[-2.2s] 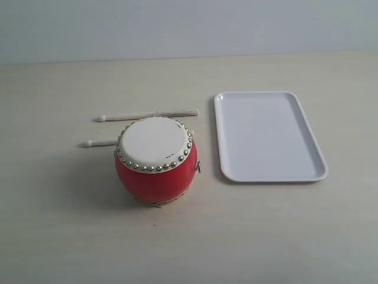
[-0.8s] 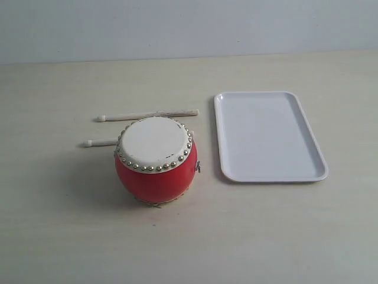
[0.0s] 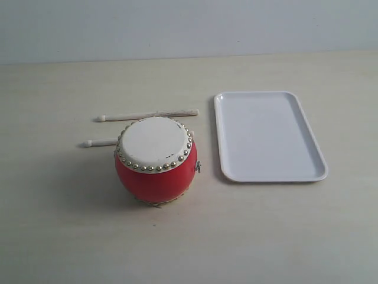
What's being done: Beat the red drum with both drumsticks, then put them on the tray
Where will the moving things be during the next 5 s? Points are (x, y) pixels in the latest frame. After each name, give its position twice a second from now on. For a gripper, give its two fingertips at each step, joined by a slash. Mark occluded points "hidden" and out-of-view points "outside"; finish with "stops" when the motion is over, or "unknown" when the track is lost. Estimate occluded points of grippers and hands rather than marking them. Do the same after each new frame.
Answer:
pale wooden drumstick: (139, 138) (139, 138) (139, 138) (139, 138) (139, 138) (139, 138) (139, 138) (139, 138) (139, 138) (139, 138) (134, 107)
robot's right gripper: outside outside (81, 92)/(81, 91) (82, 135)/(82, 118) (90, 147)/(92, 129) (105, 141)/(107, 124) (104, 146)/(106, 129) (107, 144)/(110, 127) (109, 149)/(112, 132) (110, 145)/(111, 138) (101, 126)/(102, 118)

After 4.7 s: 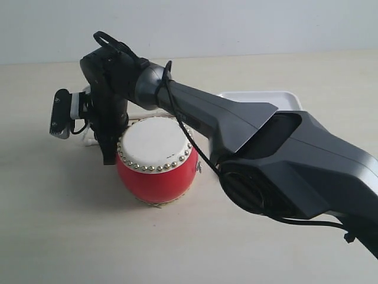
pale wooden drumstick: (139, 138) (129, 80) (119, 23) (118, 10) (124, 25) (129, 41) (137, 42) (107, 72) (97, 81) (94, 82) (94, 82)
robot's left gripper: outside outside outside outside outside outside (90, 95)/(106, 98) (106, 104)/(122, 114) (120, 118)/(136, 136) (123, 113)/(140, 132) (138, 114)/(152, 129)
robot's right gripper: (110, 146)/(110, 138) (79, 71)/(80, 63) outside outside (29, 1)/outside outside outside (78, 22)/(82, 23) (62, 29)/(67, 29) stops

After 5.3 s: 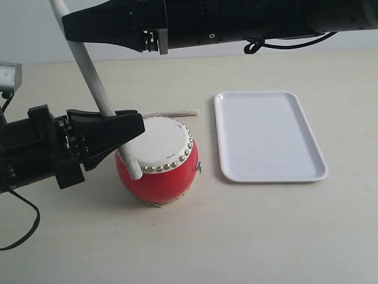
pale wooden drumstick: (93, 82) (86, 77) hidden hidden hidden hidden hidden hidden hidden hidden hidden
robot's left gripper: (140, 118)/(145, 122) (134, 114)/(138, 117) (47, 114)/(55, 115) outside outside stops
robot's right gripper: (61, 29)/(66, 29) (49, 27)/(76, 30) (112, 14)/outside (168, 38)/(184, 13) (167, 87)/(172, 62) (143, 70)/(150, 47) (148, 113)/(154, 89) (155, 116)/(160, 92) (147, 107)/(154, 83) (139, 110)/(147, 87) (151, 110)/(160, 87)

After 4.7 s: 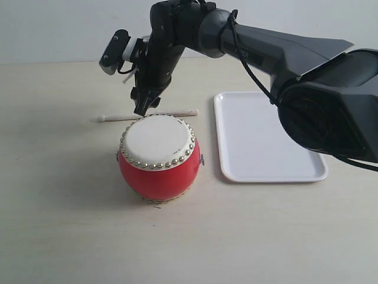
red drum: (159, 159) (163, 164) (164, 167) stops
pale wooden drumstick: hidden hidden hidden hidden hidden hidden hidden hidden (77, 134) (60, 178) (64, 182)
pale wooden drumstick: (148, 115) (148, 115) (148, 115) (148, 115) (148, 115) (147, 113) (147, 61) (198, 69) (279, 139) (297, 169) (266, 156)
robot's left gripper: outside outside outside outside outside outside outside (29, 76)/(39, 81) (91, 174)/(99, 179) (42, 225)/(51, 234) (47, 232)/(55, 241)
robot's right gripper: (141, 109)/(151, 86) (156, 116)/(164, 94) (156, 125)/(162, 103) (157, 126)/(161, 105) (157, 128)/(160, 109) (158, 122)/(159, 116) (153, 64)/(158, 57) (202, 75)/(209, 69) (280, 145)/(288, 138) (305, 193)/(313, 184) (266, 191)/(273, 183)

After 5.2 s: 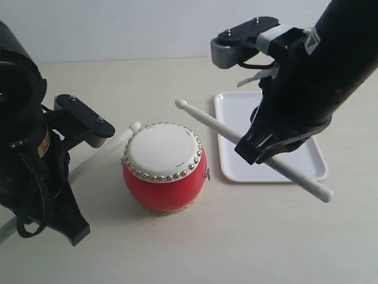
pale wooden drumstick: (66, 183) (75, 179) (83, 187) (88, 195) (93, 202) (92, 193) (96, 204) (76, 161) (41, 117) (70, 95) (79, 89)
pale wooden drumstick: (254, 150) (240, 159) (239, 141) (244, 135) (250, 133) (242, 144) (240, 127) (229, 183) (233, 185) (289, 117) (301, 108)
robot's left gripper: (45, 219)/(53, 228) (51, 203)/(59, 211) (64, 240)/(71, 249) (66, 186)/(75, 194) (77, 237)/(84, 245) (72, 195)/(80, 203) (78, 244)/(85, 252) (61, 206)/(69, 214) (40, 174)/(49, 182) (75, 153)/(85, 160) (90, 148)/(100, 154)
robot's right gripper: (252, 161)/(260, 154) (243, 195)/(250, 188) (243, 144)/(251, 137) (250, 211)/(257, 204) (256, 154)/(264, 146) (232, 206)/(239, 200) (244, 160)/(253, 152) (234, 203)/(241, 196) (239, 203)/(246, 195) (297, 137)/(306, 131) (295, 121)/(303, 120)

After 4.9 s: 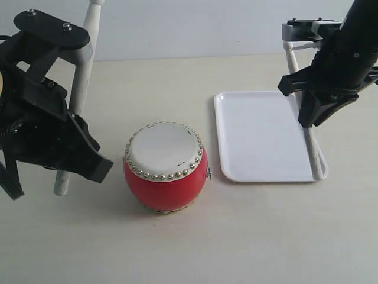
pale wooden drumstick: (79, 90) (80, 86) (76, 108) (77, 106) (78, 105) (83, 97) (83, 82) (80, 62) (94, 69) (94, 64) (96, 62)
pale wooden drumstick: (303, 111) (292, 97) (294, 89) (291, 106) (288, 124) (286, 130) (283, 134) stops
robot's left gripper: (88, 150)/(97, 156) (90, 148)/(100, 154) (82, 166)/(91, 173) (82, 166)/(92, 172) (85, 163)/(94, 170) (88, 160)/(97, 167) (109, 137)/(119, 143) (127, 114)/(132, 119) (142, 121)/(143, 124) (145, 111)/(146, 114) (146, 106)/(148, 109)
robot's right gripper: (300, 124)/(309, 123) (291, 109)/(299, 108) (293, 102)/(301, 101) (290, 118)/(298, 117) (287, 134)/(295, 133) (285, 135)/(292, 135) (263, 115)/(286, 112) (191, 65)/(201, 67) (134, 55)/(144, 48) (102, 45)/(114, 40) (79, 56)/(92, 49)

